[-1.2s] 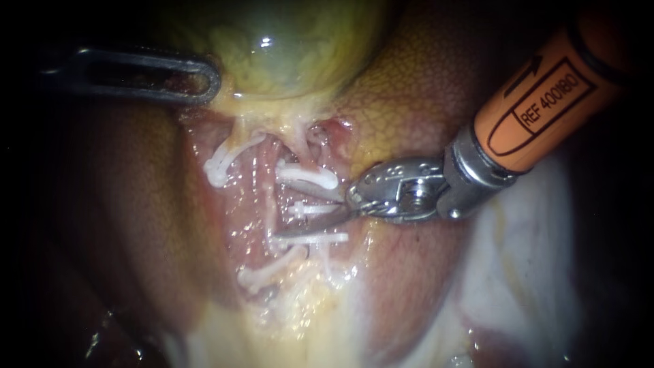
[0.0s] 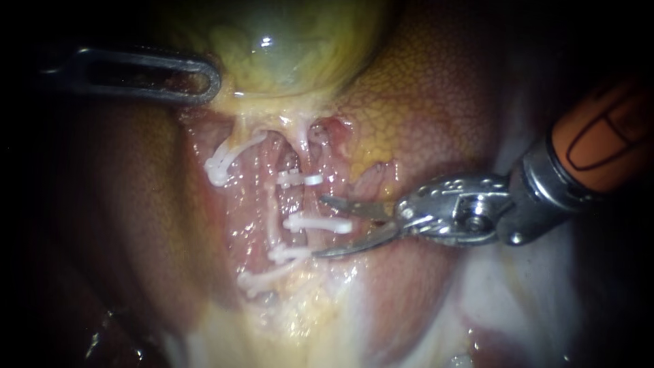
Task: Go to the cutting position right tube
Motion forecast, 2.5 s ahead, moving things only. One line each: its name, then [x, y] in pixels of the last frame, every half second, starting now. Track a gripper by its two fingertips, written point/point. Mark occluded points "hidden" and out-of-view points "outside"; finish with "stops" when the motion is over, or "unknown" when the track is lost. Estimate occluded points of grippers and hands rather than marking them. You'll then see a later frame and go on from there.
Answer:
right gripper: [319, 198]/[312, 255] [296, 195]/[299, 245] [274, 191]/[286, 235] [253, 188]/[274, 227] [240, 187]/[266, 229] [233, 187]/[262, 230]

